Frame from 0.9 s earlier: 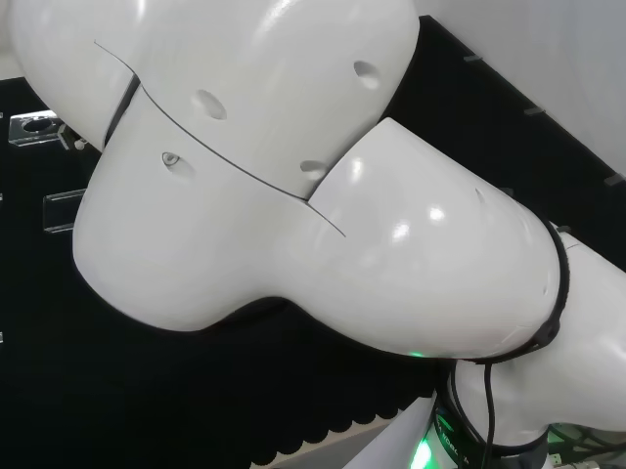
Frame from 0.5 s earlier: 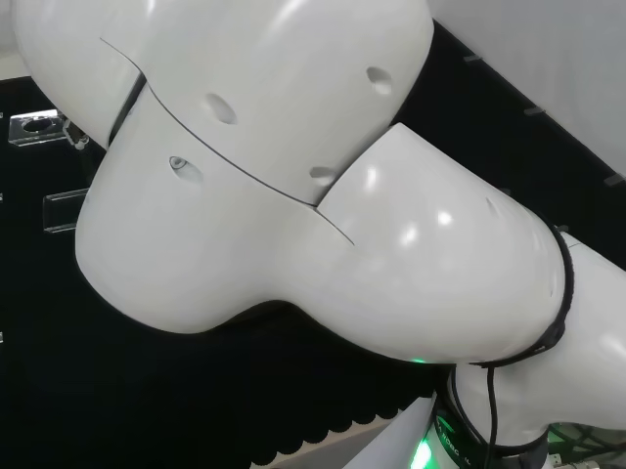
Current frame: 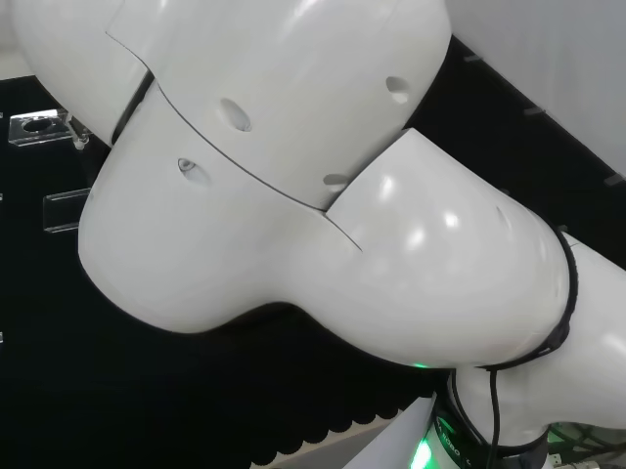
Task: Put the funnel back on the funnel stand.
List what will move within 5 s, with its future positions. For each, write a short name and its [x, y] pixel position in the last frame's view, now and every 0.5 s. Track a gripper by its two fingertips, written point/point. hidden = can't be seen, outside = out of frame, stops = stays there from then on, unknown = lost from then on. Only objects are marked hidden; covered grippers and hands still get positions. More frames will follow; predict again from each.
gripper: [161, 150]/[177, 148] [162, 116]/[178, 113] [165, 101]/[181, 98] [167, 92]/[183, 89] [168, 90]/[184, 87] [176, 82]/[192, 79] [175, 87]/[190, 84] [172, 94]/[188, 91] [171, 97]/[186, 94] [171, 100]/[186, 97] [171, 103]/[187, 100]

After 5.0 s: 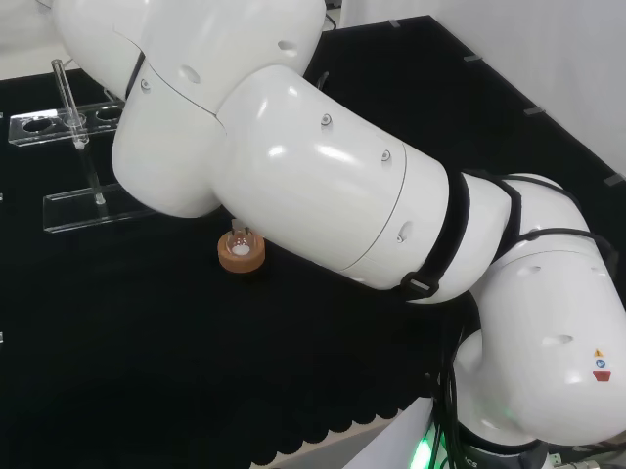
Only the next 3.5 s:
gripper: [171, 103]/[187, 100] [170, 105]/[185, 102] [167, 107]/[182, 104] [158, 108]/[190, 103] [151, 109]/[186, 103] [142, 108]/[177, 102] [141, 99]/[177, 93] [148, 91]/[183, 85]

